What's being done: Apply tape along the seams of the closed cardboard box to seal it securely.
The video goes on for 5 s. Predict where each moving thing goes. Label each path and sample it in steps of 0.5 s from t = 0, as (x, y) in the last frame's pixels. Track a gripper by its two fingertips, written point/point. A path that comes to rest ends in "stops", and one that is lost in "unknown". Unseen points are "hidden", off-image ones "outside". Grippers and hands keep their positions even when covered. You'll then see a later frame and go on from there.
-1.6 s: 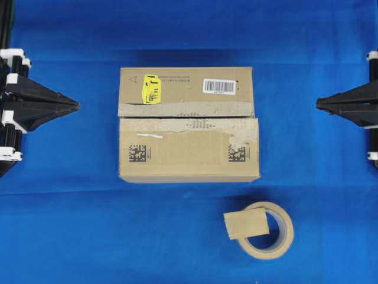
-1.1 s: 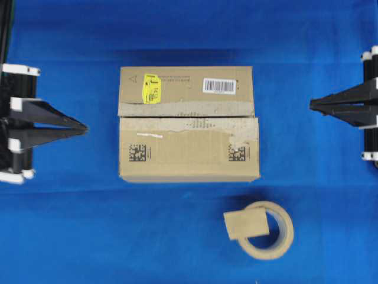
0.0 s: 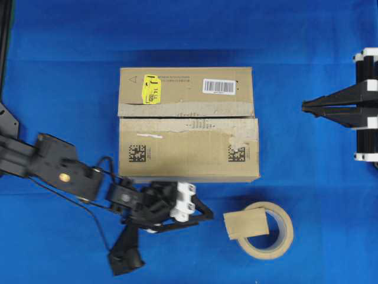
piece of beige tape: (246, 223) (246, 223) (246, 223) (237, 216) (222, 183) (206, 143) (190, 103) (193, 113) (189, 117) stops
robot's left gripper: (214, 222)/(196, 229) (244, 234)/(226, 238) (233, 234)/(232, 234) (229, 231)/(227, 231) (211, 180)/(209, 181) (183, 119)/(182, 120) (185, 108)/(184, 109) (186, 122)/(185, 123) (173, 129)/(172, 130) stops
robot's right gripper: (314, 113)/(313, 100) (312, 116)/(311, 103) (312, 117)/(310, 103) (311, 117)/(310, 104) (315, 115)/(314, 101) (320, 108)/(318, 94) (316, 108)/(316, 93) (309, 111)/(308, 96) (299, 111)/(298, 97) (269, 107)/(269, 94) (222, 122)/(223, 84)

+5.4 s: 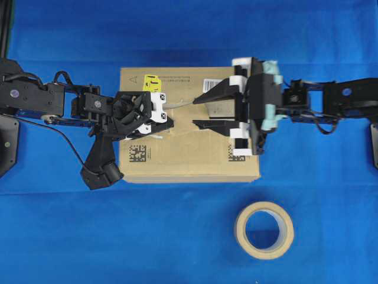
robot's left gripper: (174, 127)/(172, 128) (174, 127)/(172, 127) (180, 124)/(170, 129) (186, 118)/(167, 127) (181, 111)/(160, 122) (176, 110)/(155, 121) (165, 104)/(148, 120) (166, 99)/(164, 113) (184, 115)/(184, 117) (188, 109)/(188, 111) (168, 107)/(168, 109)
robot's right gripper: (201, 128)/(202, 92) (197, 131)/(200, 98) (198, 130)/(200, 98) (199, 130)/(201, 98) (199, 129)/(202, 98) (200, 130)/(203, 98) (208, 128)/(211, 95) (208, 101)/(209, 88) (192, 104)/(193, 93) (183, 112)/(184, 102) (197, 117)/(199, 107)

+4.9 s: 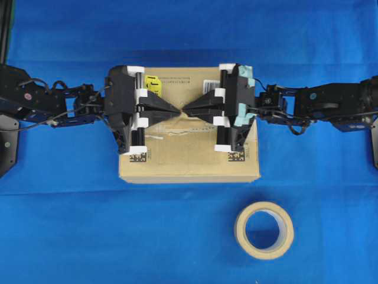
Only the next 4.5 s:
robot's left gripper: (175, 107)/(175, 110) (151, 107)/(152, 109) (173, 116)/(173, 118) (188, 121)/(188, 123) (178, 126)/(178, 128) (166, 127)/(166, 129) (163, 127)/(163, 129) (148, 123)/(148, 126) (111, 117)/(111, 119) (76, 126)/(76, 129)
robot's right gripper: (193, 116)/(194, 106) (211, 118)/(212, 108) (209, 106)/(210, 95) (182, 115)/(183, 105) (181, 122)/(182, 112) (207, 129)/(209, 120) (213, 133)/(214, 123) (223, 133)/(224, 122) (261, 119)/(261, 108) (308, 127)/(307, 116)

